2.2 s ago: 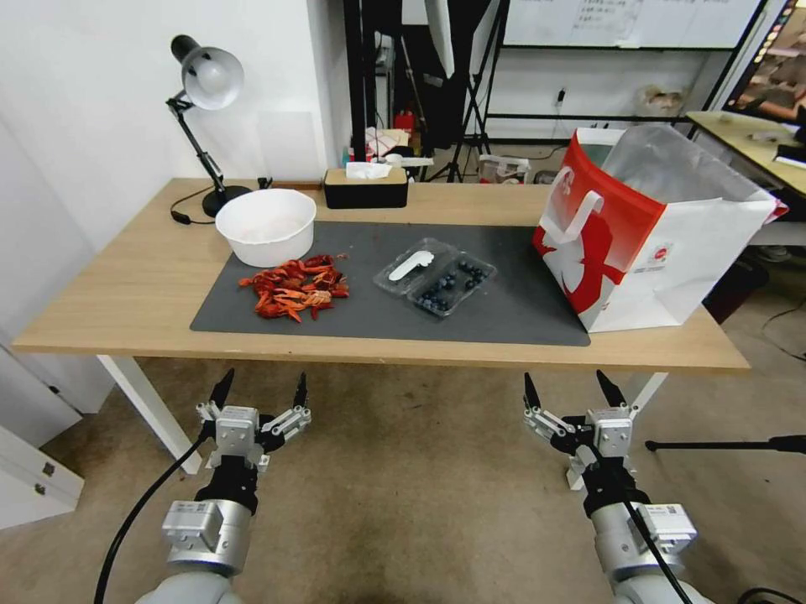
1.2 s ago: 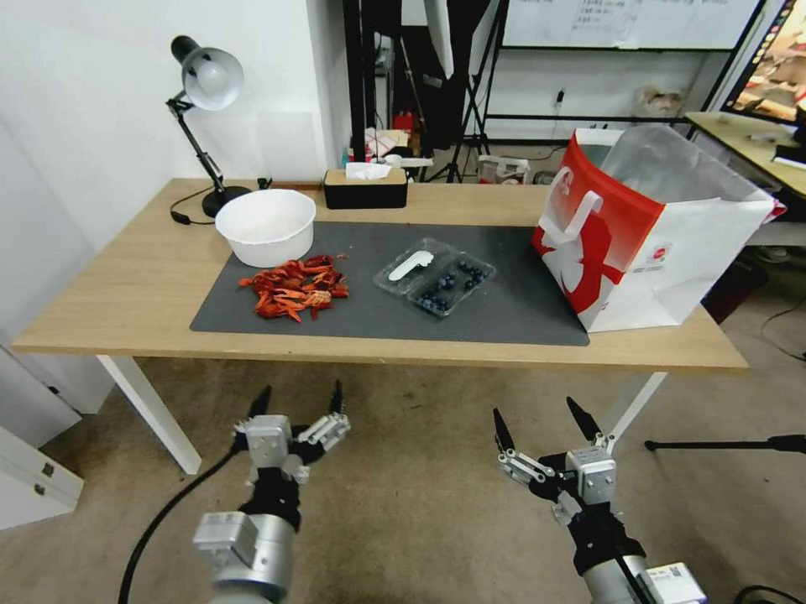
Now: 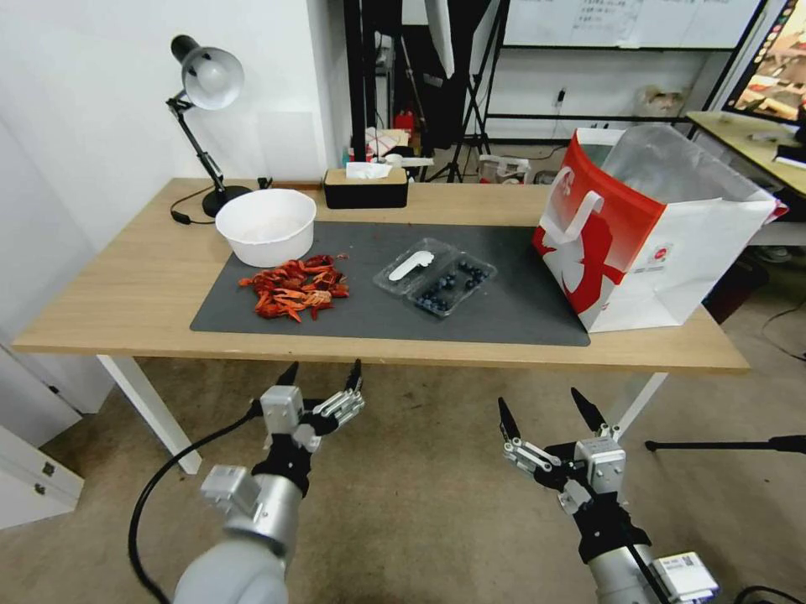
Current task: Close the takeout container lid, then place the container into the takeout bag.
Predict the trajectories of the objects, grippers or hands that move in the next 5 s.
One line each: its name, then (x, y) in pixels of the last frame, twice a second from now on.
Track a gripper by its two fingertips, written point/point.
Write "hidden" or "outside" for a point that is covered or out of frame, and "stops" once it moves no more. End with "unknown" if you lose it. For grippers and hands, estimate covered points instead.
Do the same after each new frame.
robot's left gripper: (300, 363)/(359, 360) (331, 332)/(382, 331) (403, 310)/(449, 311) (423, 318)/(465, 302) (428, 319)/(467, 298) (433, 318)/(471, 295) (443, 314)/(481, 290) (456, 314)/(496, 291) (471, 312)/(512, 289) (483, 308)/(525, 285) (493, 305)/(535, 281)
robot's right gripper: (570, 391)/(500, 401) (559, 390)/(493, 401) (562, 397)/(497, 406) (559, 404)/(496, 413) (559, 405)/(496, 414) (558, 408)/(495, 418) (557, 412)/(494, 422) (558, 413)/(495, 424) (562, 414)/(498, 424) (565, 414)/(502, 425) (571, 415)/(506, 425)

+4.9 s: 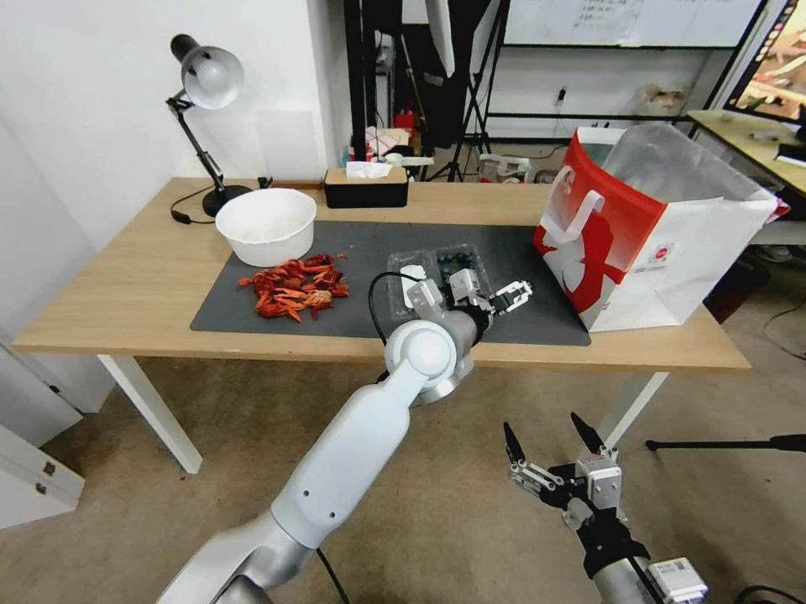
robot's left gripper: (491, 305)/(534, 282) (493, 305)/(536, 282) (468, 328)/(513, 309) (373, 328)/(427, 331) (313, 347)/(372, 364) (301, 374)/(360, 387) (306, 367)/(364, 378) (344, 350)/(396, 349) (414, 338)/(451, 311) (431, 324)/(463, 291) (453, 320)/(486, 287)
robot's right gripper: (570, 415)/(506, 425) (571, 414)/(506, 425) (564, 412)/(499, 424) (559, 408)/(495, 421) (563, 403)/(498, 416) (575, 395)/(508, 406) (590, 395)/(521, 400) (586, 391)/(517, 397) (583, 393)/(513, 400) (587, 394)/(518, 399) (588, 396)/(520, 400)

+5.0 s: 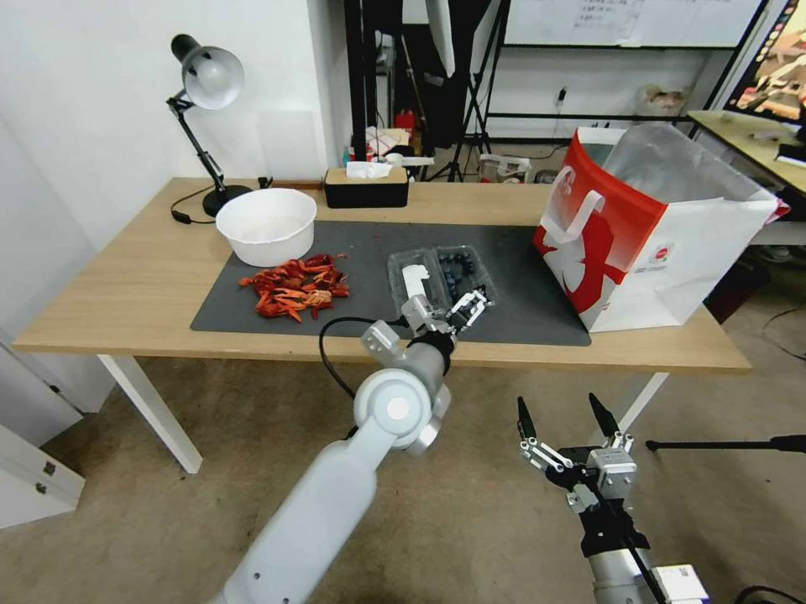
clear plastic blueberry container: (442, 282) (442, 282) (442, 282) (442, 281) (441, 279) (449, 275) (455, 273) (458, 272) stops
robot's left gripper: (453, 320)/(486, 287) (453, 318)/(485, 284) (440, 318)/(471, 285) (436, 317)/(465, 283) (433, 302)/(460, 268) (421, 285)/(457, 262) (441, 271)/(479, 252) (465, 273)/(500, 255) (484, 266)/(514, 241) (489, 274)/(510, 248) (489, 283)/(496, 277)
robot's right gripper: (588, 396)/(520, 400) (588, 398)/(521, 402) (586, 399)/(519, 403) (587, 400)/(519, 405) (584, 402)/(516, 408) (583, 404)/(515, 410) stops

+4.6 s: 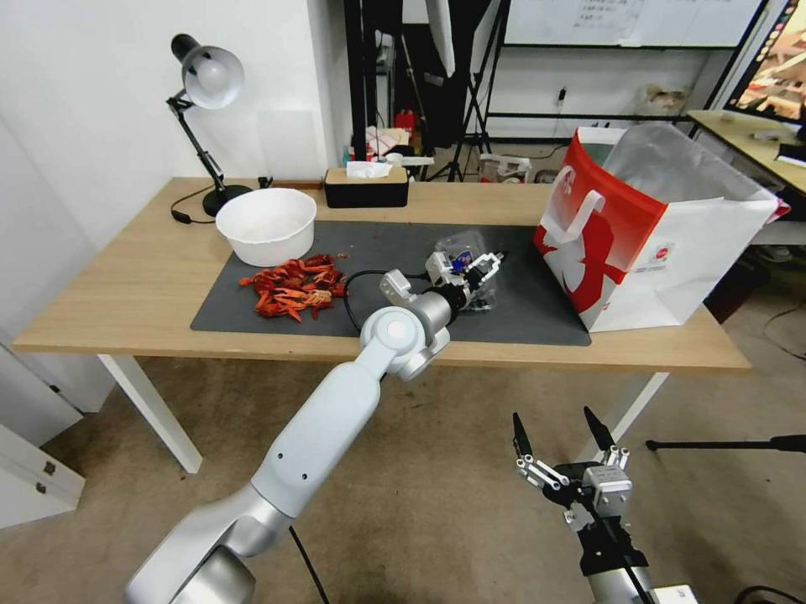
robot's left gripper: (491, 275)/(509, 253) (489, 282)/(493, 279) (489, 284)/(489, 284) (483, 284)/(483, 284) (484, 286)/(484, 286) (484, 286)/(484, 286) (482, 289)/(482, 289) (480, 288)/(480, 288) stops
robot's right gripper: (583, 409)/(515, 416) (583, 408)/(515, 415) (590, 390)/(525, 394) (582, 343)/(556, 325) (564, 315)/(553, 288) (556, 300)/(539, 275) (550, 267)/(533, 241) (523, 273)/(500, 247) (512, 280)/(482, 258) (500, 277)/(468, 256) (497, 279)/(463, 260)

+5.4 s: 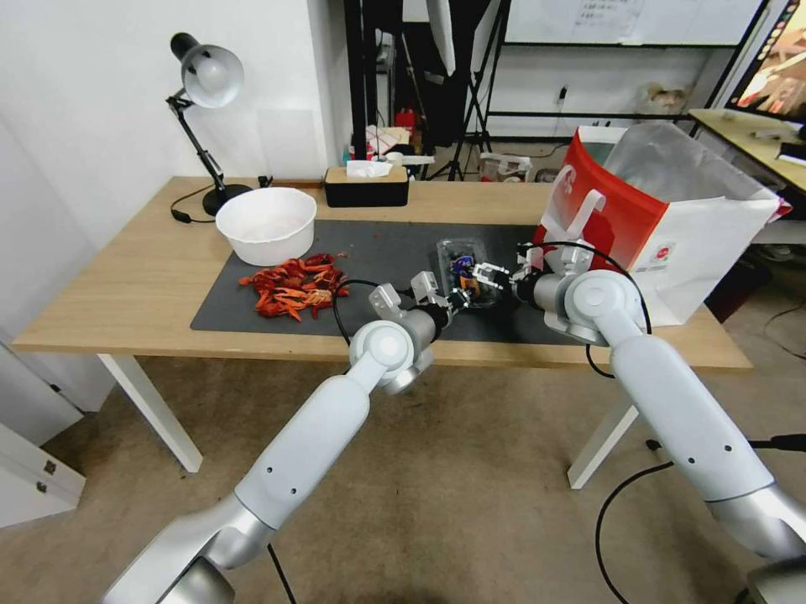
clear plastic blueberry container: (466, 273) (466, 273) (465, 273) (463, 273) (462, 273) (461, 274) (464, 275) (467, 274) (467, 273) (463, 269) (466, 243)
robot's left gripper: (475, 290)/(476, 289) (477, 290)/(477, 290) (477, 289)/(478, 289) (476, 290)/(476, 290) (476, 290)/(476, 290) (478, 289)/(478, 289) (479, 289)/(479, 288) (466, 291)/(466, 291) (454, 307)/(454, 306) (429, 316)/(433, 314) (356, 334)/(388, 332)
robot's right gripper: (502, 287)/(466, 271) (499, 291)/(462, 275) (498, 290)/(462, 273) (493, 289)/(458, 271) (488, 288)/(453, 271) (477, 287)/(454, 276) (470, 284)/(467, 282) (476, 280)/(476, 280) (473, 276)/(473, 276) (470, 270)/(470, 270) (466, 253)/(466, 253)

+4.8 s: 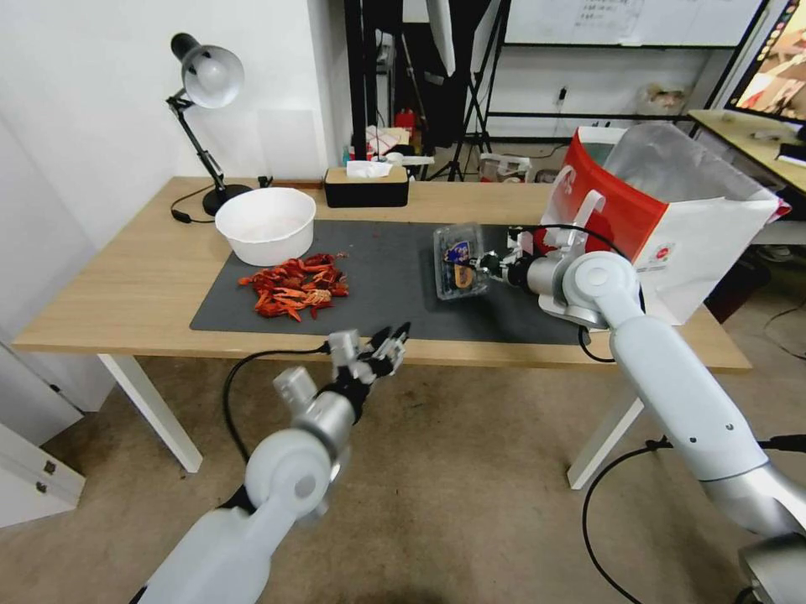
clear plastic blueberry container: (461, 262) (475, 216) (489, 170) (678, 78) (688, 111) hidden hidden hidden hidden hidden hidden
robot's left gripper: (385, 330)/(404, 326) (322, 341)/(373, 344) (311, 355)/(364, 357) (329, 360)/(381, 364) (330, 362)/(382, 366) (326, 360)/(378, 364) (327, 357)/(379, 360) (323, 357)/(375, 360) (315, 359)/(368, 361) (308, 364)/(361, 367) (303, 364)/(357, 367)
robot's right gripper: (467, 261)/(467, 260) (469, 240)/(469, 240) (504, 167)/(504, 167) (706, 83)/(705, 83) (709, 117)/(704, 115) (696, 147)/(661, 130) (660, 147)/(595, 149) (629, 199)/(564, 212) (627, 303)/(564, 306) (613, 363)/(551, 360) (607, 369)/(546, 366)

